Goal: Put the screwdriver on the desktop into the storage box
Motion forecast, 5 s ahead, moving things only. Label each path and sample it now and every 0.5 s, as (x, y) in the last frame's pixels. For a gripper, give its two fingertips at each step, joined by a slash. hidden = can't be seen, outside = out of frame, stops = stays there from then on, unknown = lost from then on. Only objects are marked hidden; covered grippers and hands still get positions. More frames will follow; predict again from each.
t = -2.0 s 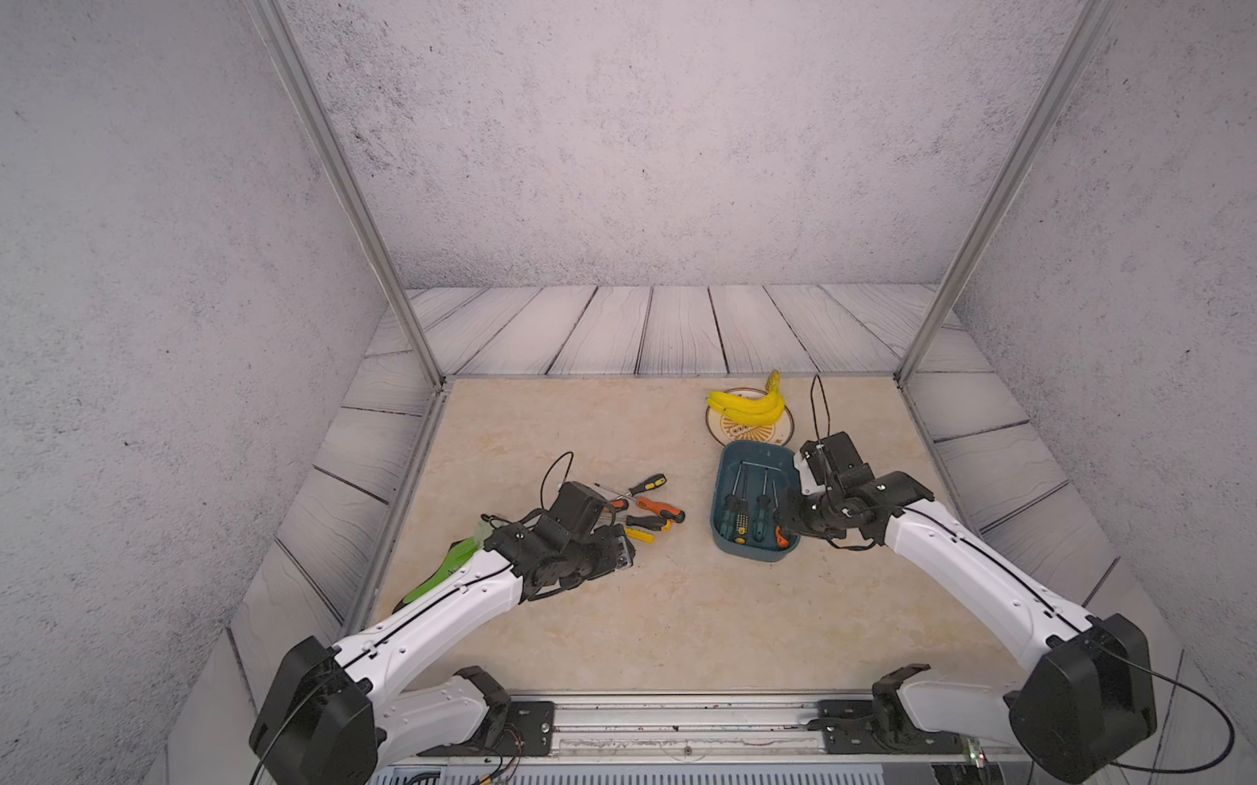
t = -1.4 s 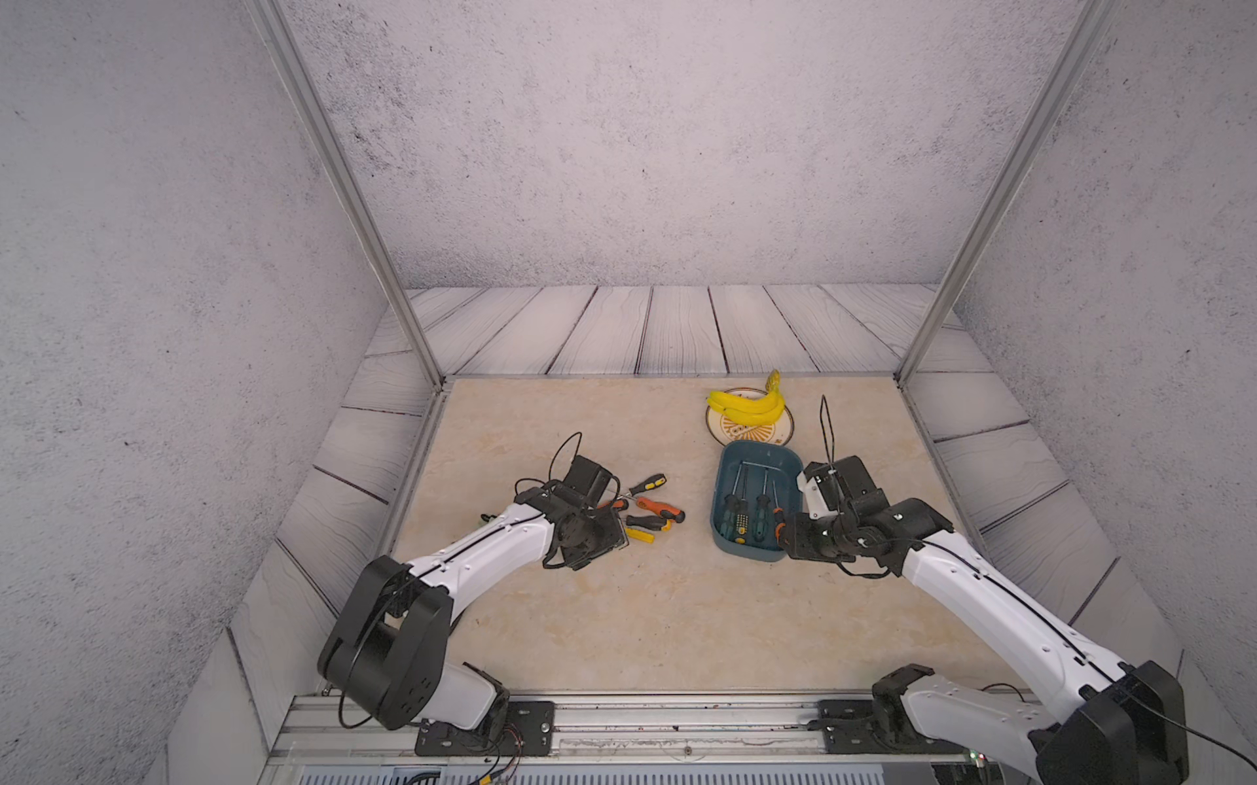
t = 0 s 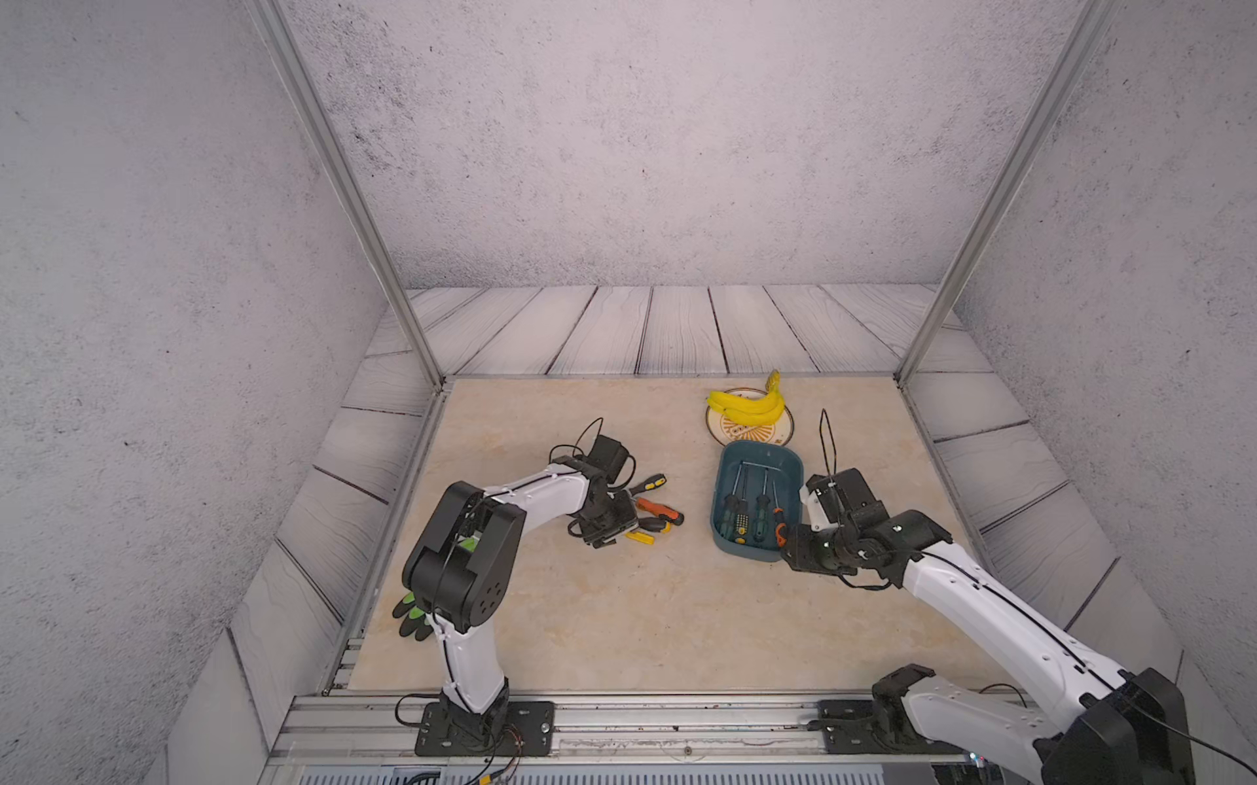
yellow-handled screwdriver: (626, 532) (625, 534) (623, 534) (621, 536) (619, 540) (611, 553) (607, 557) (625, 537) (646, 524) (654, 517) (658, 514)
robot's left gripper: (615, 541)/(635, 531) (616, 542)/(631, 534) (608, 543)/(631, 532) (610, 540)/(631, 530) (610, 545)/(625, 538) (610, 555)/(617, 552) (603, 557)/(611, 553) (619, 536)/(627, 532) (646, 525)/(653, 522) (657, 523)/(664, 521) (652, 528)/(670, 522)
robot's right gripper: (781, 553)/(799, 556) (781, 553)/(799, 556) (781, 553)/(798, 556) (780, 552)/(798, 556) (780, 551)/(798, 555) (779, 551)/(797, 554) (763, 556)/(781, 557) (696, 558)/(714, 554) (660, 553)/(676, 549) (656, 552)/(667, 550) (660, 551)/(666, 550)

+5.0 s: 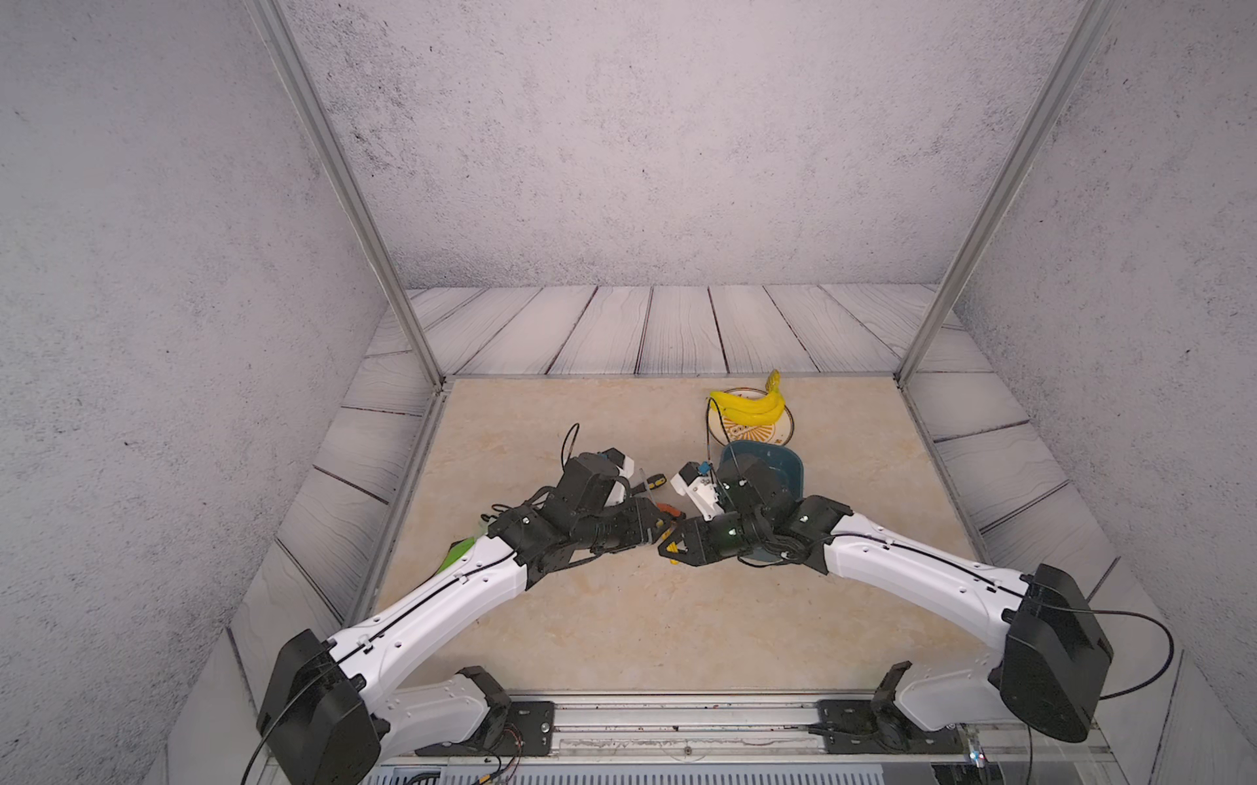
yellow-handled screwdriver: (658, 514) (682, 508) (736, 494) (778, 500) (781, 503) (774, 504) stops
robot's left gripper: (652, 528)/(670, 522) (628, 524)/(661, 516) (614, 527)/(648, 519) (606, 542)/(640, 535) (603, 547)/(637, 539) (601, 551)/(634, 543) (598, 551)/(631, 542) (599, 555)/(632, 545) (597, 552)/(630, 539) (608, 533)/(637, 518) (619, 530)/(645, 514)
robot's right gripper: (660, 551)/(666, 550) (678, 549)/(685, 548) (727, 524)/(735, 525) (772, 515)/(781, 518) (773, 526)/(782, 529) (772, 520)/(782, 523) (769, 516)/(785, 521) (767, 498)/(783, 503) (771, 522)/(787, 525) (776, 546)/(793, 549) (779, 554)/(796, 557)

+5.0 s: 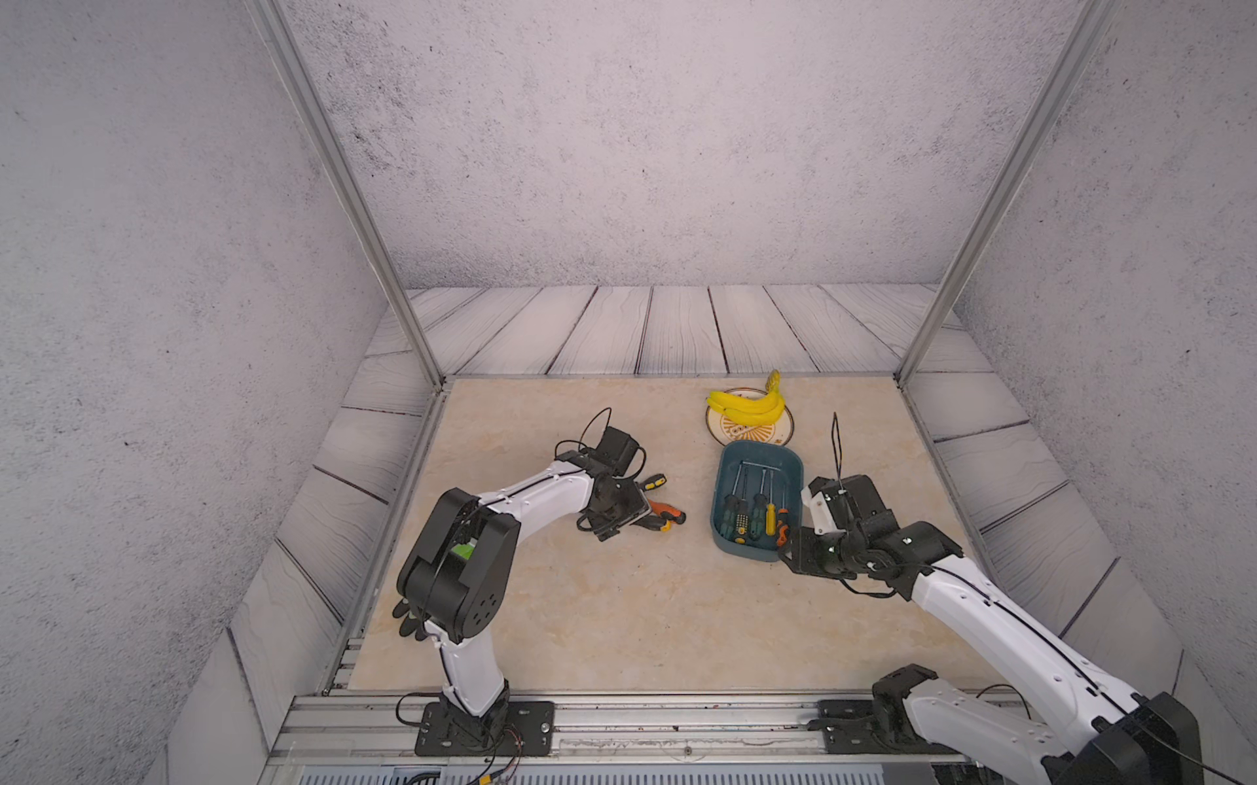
black screwdriver with yellow end cap: (636, 520) (636, 520) (636, 522) (636, 522) (634, 526) (634, 528) (629, 538) (622, 548) (623, 533) (643, 524) (657, 524)
robot's left gripper: (619, 530)/(645, 514) (620, 529)/(645, 512) (623, 531)/(641, 518) (624, 531)/(643, 517) (625, 534)/(640, 524) (626, 535)/(638, 527) (628, 540)/(637, 534) (616, 553)/(625, 546) (611, 533)/(621, 527) (636, 520)/(647, 516) (653, 520)/(664, 516)
robot's right gripper: (779, 554)/(796, 557) (780, 554)/(797, 558) (781, 555)/(798, 558) (781, 554)/(798, 558) (782, 552)/(799, 556) (783, 551)/(801, 556) (784, 553)/(802, 558) (780, 551)/(797, 556) (732, 542)/(750, 541) (681, 542)/(697, 539) (663, 549)/(678, 546)

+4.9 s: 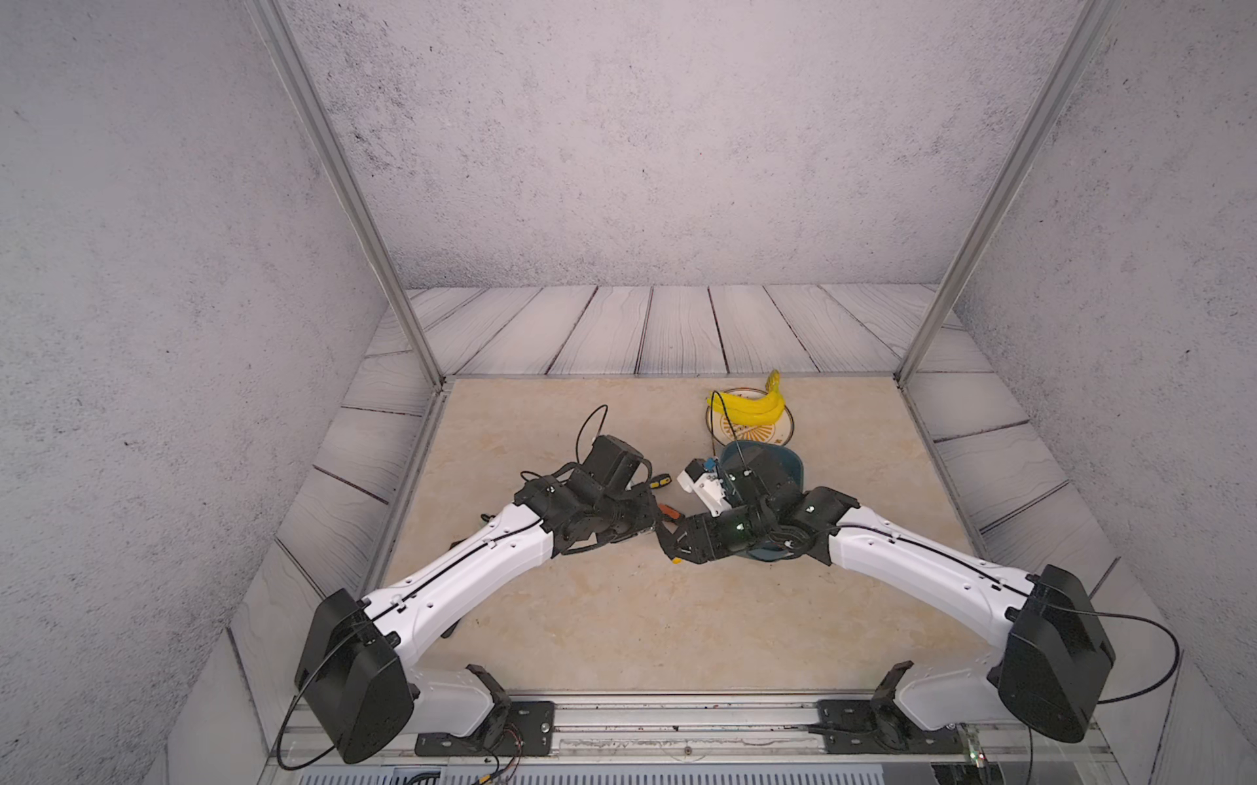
black screwdriver with yellow end cap: (656, 524) (662, 522) (699, 517) (735, 512) (772, 506) (773, 506) (774, 507) (774, 508) (774, 508) (774, 508) hidden
robot's left gripper: (650, 520)/(661, 516) (655, 520)/(666, 516) (631, 505)/(666, 495) (616, 518)/(651, 507) (611, 533)/(645, 521) (608, 536)/(643, 524) (601, 539)/(635, 525) (595, 539)/(628, 525) (596, 536)/(624, 521) (596, 530)/(622, 515) (594, 523)/(618, 508)
robot's right gripper: (664, 550)/(680, 546) (664, 545)/(673, 543) (684, 538)/(695, 538) (759, 517)/(771, 520) (772, 523)/(785, 526) (771, 520)/(790, 524) (764, 504)/(786, 509) (760, 517)/(781, 521) (756, 546)/(776, 548) (751, 551)/(771, 552) (747, 559)/(767, 560)

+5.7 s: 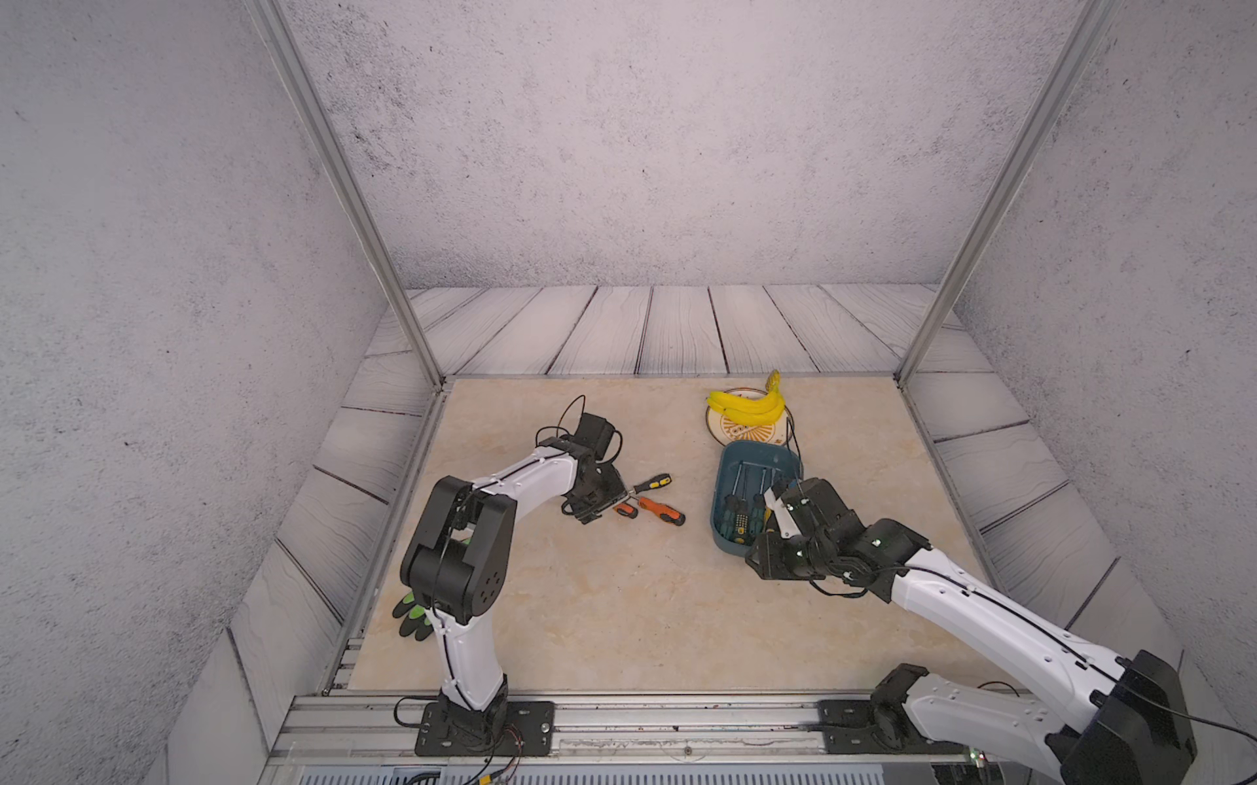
small orange and black screwdriver: (611, 500) (605, 504) (599, 514) (598, 507) (605, 506) (626, 508) (646, 501) (658, 497) (662, 497) (668, 498) (681, 500)
robot's left gripper: (601, 514)/(624, 500) (602, 514)/(618, 505) (601, 524)/(609, 519) (596, 511)/(605, 506) (602, 510)/(610, 505) (626, 514)/(635, 511) (651, 508)/(659, 504) (664, 508)/(672, 504) (669, 508)/(677, 504) (653, 510)/(680, 498) (639, 504)/(671, 492)
robot's right gripper: (746, 559)/(765, 560) (744, 560)/(764, 561) (745, 560)/(765, 562) (743, 559)/(763, 561) (726, 541)/(746, 541) (699, 528)/(715, 527) (670, 533)/(684, 531) (663, 530)/(677, 529) (664, 527)/(672, 527) (667, 530)/(675, 529) (678, 531)/(686, 531)

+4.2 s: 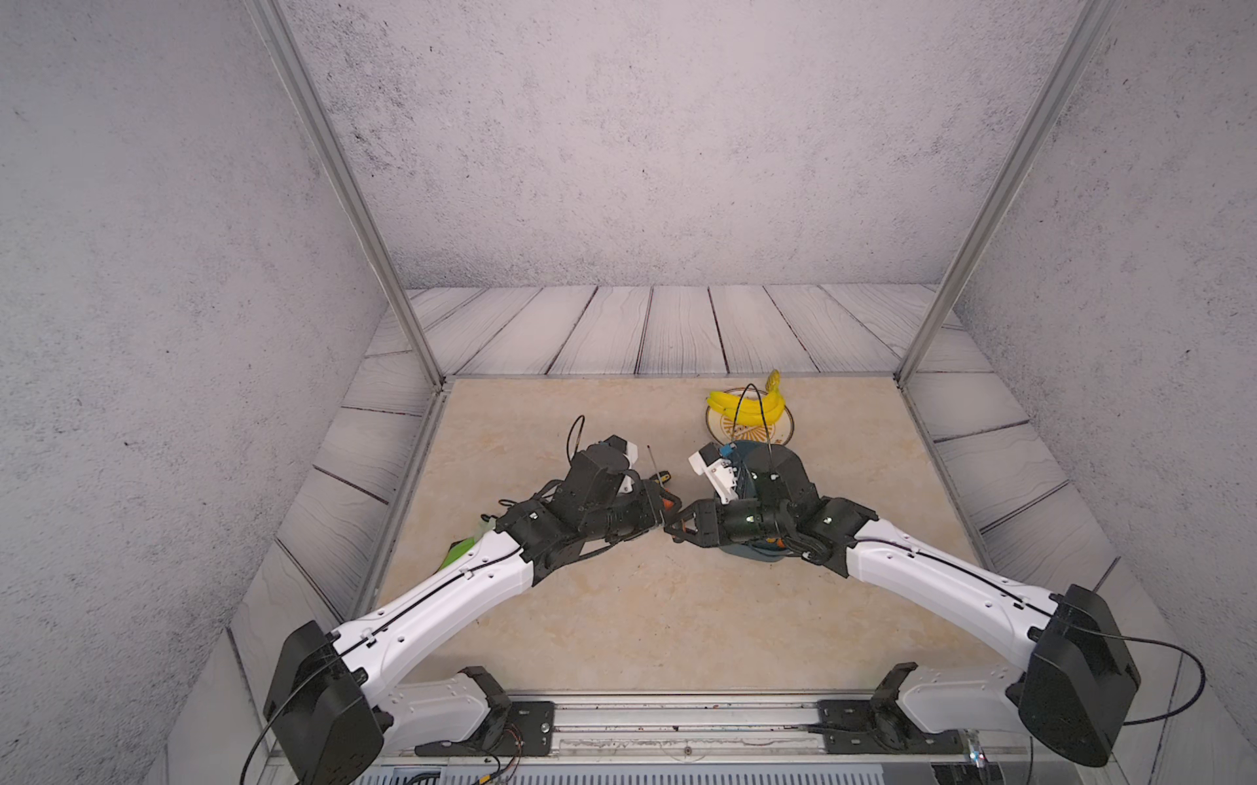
small orange and black screwdriver: (662, 497) (672, 499) (691, 499) (731, 492) (773, 483) (774, 493) (768, 498) stops
robot's left gripper: (666, 509)/(679, 502) (645, 507)/(676, 494) (633, 506)/(665, 494) (612, 508)/(646, 495) (602, 524)/(636, 511) (598, 538)/(631, 525) (597, 540)/(630, 527) (596, 541)/(630, 527) (596, 534)/(629, 520) (603, 525)/(632, 513) (617, 509)/(642, 497)
robot's right gripper: (665, 527)/(672, 527) (671, 532)/(680, 532) (686, 531)/(694, 531) (728, 514)/(738, 516) (769, 503)/(780, 508) (765, 507)/(776, 511) (760, 512)/(776, 518) (760, 502)/(778, 510) (766, 504)/(785, 512) (770, 520)/(789, 526) (774, 544)/(794, 549)

